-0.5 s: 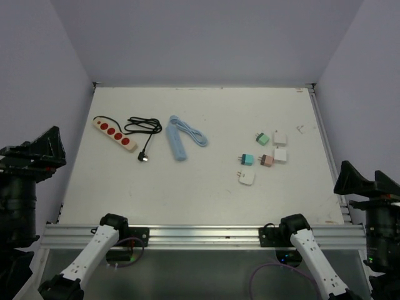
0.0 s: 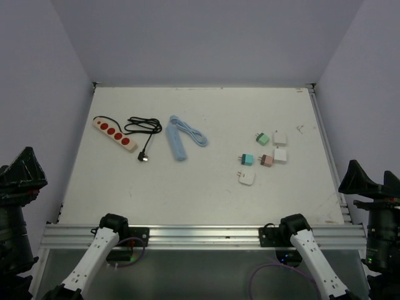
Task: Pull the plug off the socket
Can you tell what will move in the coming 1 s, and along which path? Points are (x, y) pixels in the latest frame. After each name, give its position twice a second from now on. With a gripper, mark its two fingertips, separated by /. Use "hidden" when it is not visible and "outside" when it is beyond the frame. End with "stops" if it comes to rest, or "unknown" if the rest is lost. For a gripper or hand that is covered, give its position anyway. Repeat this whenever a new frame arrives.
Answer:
robot's left gripper: (5, 163)/(27, 146) outside/(15, 150) outside/(14, 152)

